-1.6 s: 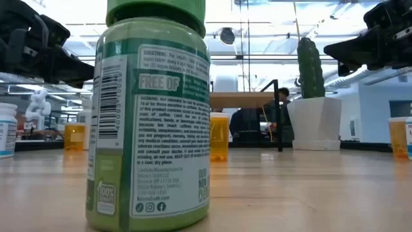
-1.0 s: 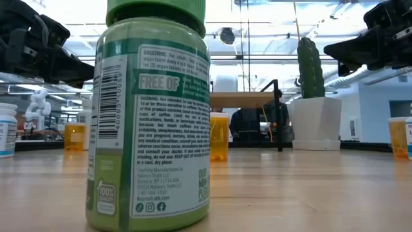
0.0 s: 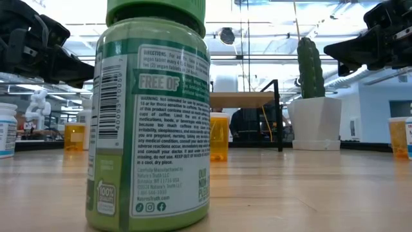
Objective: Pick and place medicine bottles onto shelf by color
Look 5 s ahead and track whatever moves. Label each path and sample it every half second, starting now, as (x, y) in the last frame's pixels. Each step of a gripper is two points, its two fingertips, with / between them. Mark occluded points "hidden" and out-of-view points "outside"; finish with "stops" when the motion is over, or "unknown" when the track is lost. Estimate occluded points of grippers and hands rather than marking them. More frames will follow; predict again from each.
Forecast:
robot's left gripper: (103, 75)/(102, 74) (103, 75)/(102, 74) (103, 75)/(102, 74) (103, 75)/(102, 74) (107, 67)/(105, 66) (111, 52)/(111, 50) (102, 70)/(105, 68) (96, 97)/(112, 93) (94, 104)/(111, 100) (106, 87)/(119, 84) (92, 93)/(108, 92)
robot's right gripper: (327, 59)/(327, 59) (327, 59)/(327, 59) (327, 59)/(327, 59) (327, 58)/(327, 58) (327, 22)/(327, 22) (316, 34)/(311, 43) (312, 28)/(303, 45) (292, 58)/(292, 70) (285, 66)/(286, 75) (284, 69)/(287, 76) (284, 62)/(285, 69)

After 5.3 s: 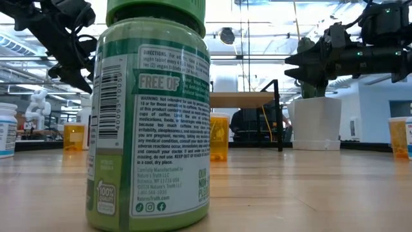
robot's left gripper: (92, 93)/(109, 92) (83, 105)/(104, 104) (85, 105)/(99, 105) (101, 70)/(113, 68) (130, 41)/(140, 42) (165, 54)/(171, 52) (161, 72)/(167, 70) (156, 75)/(165, 73) (151, 59)/(159, 56) (160, 38)/(164, 29) (202, 12)/outside
robot's right gripper: (285, 58)/(284, 70) (284, 58)/(285, 69) (285, 66)/(286, 77) (286, 63)/(285, 75) (287, 64)/(285, 76) (287, 69)/(286, 80) (287, 69)/(286, 81) (288, 68)/(286, 79) (288, 67)/(286, 79) (292, 60)/(287, 73) (305, 34)/(292, 49)

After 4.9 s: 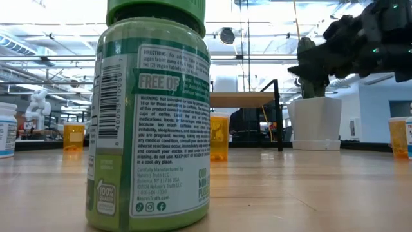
green supplement bottle: (150, 112) (150, 112) (145, 110) (142, 109) (144, 111) (144, 111) (152, 111) (165, 110) (169, 108) (175, 104) (183, 94)
robot's left gripper: (201, 8)/outside (191, 33)/(182, 11) (177, 41)/(144, 0) (190, 29)/outside (189, 6)/outside (192, 10)/outside (195, 31)/outside (208, 45)/(125, 2) (211, 25)/outside (218, 41)/(122, 0) (227, 33)/(175, 6)
robot's right gripper: (300, 47)/(290, 61) (302, 32)/(291, 45) (293, 37)/(287, 46) (291, 32)/(286, 39) (291, 30)/(286, 38) (291, 32)/(286, 41) (291, 34)/(286, 42) stops

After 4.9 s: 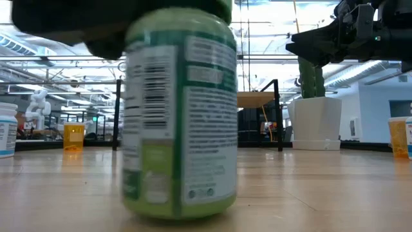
green supplement bottle: (180, 101) (196, 69) (212, 37) (217, 37) (221, 37) (222, 37) (238, 22) (260, 1) (267, 0) (269, 0) (265, 1)
robot's left gripper: (221, 32)/(164, 3) (229, 0)/outside (213, 22)/(218, 14) (216, 27)/(225, 17) (215, 28)/(224, 17) (215, 28)/(224, 16) (218, 23)/(227, 9) outside outside outside outside
robot's right gripper: (291, 36)/(286, 45) (291, 37)/(286, 46) (287, 36)/(280, 47) (246, 41)/(247, 49) (226, 43)/(233, 49) (220, 48)/(227, 55) (231, 37)/(228, 47) outside/(253, 12) outside/(256, 8) outside/(251, 12) outside/(251, 12)

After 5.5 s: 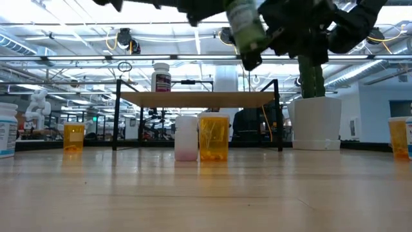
green supplement bottle: (244, 19) (194, 45) (161, 77) (159, 78) stops
white bottle with blue label: (411, 135) (411, 135) (411, 135) (411, 135) (411, 135) (411, 135) (411, 135) (411, 135) (411, 135) (408, 142) (404, 144)
robot's left gripper: (237, 1)/outside (178, 32)/(184, 29) (161, 65)/(167, 64) (158, 73)/(164, 72) (155, 72)/(165, 70) (172, 30)/(179, 20) (206, 18)/(215, 11) (199, 20)/(209, 15) stops
robot's right gripper: (256, 16)/(232, 43) (251, 44)/(243, 61) (251, 48)/(244, 64) (251, 50)/(245, 68) (259, 46)/(250, 64) (314, 60)/(300, 72) (381, 67)/(386, 82) outside outside outside outside/(398, 121)

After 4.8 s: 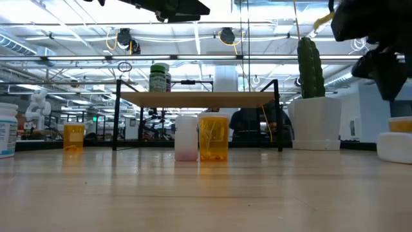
white bottle with blue label: (406, 148) (402, 140) (409, 143) (398, 143) (280, 89) (224, 41) (216, 27) (216, 31) (227, 48) (229, 57) (223, 43)
robot's left gripper: (200, 18)/(209, 13) (199, 22)/(208, 17) (199, 23)/(208, 18) (199, 24)/(208, 19) (204, 9)/(204, 14) outside/(203, 12) outside outside (205, 29)/(208, 2) (225, 43)/(221, 13) (226, 43)/(222, 12)
robot's right gripper: outside/(391, 98) outside/(384, 137) outside/(387, 141) (409, 143)/(393, 142) (247, 73)/(250, 87) (210, 24)/(212, 41) (210, 21)/(212, 38) (210, 14)/(210, 20) (231, 52)/(225, 35) (232, 82)/(224, 68) (223, 58)/(217, 41)

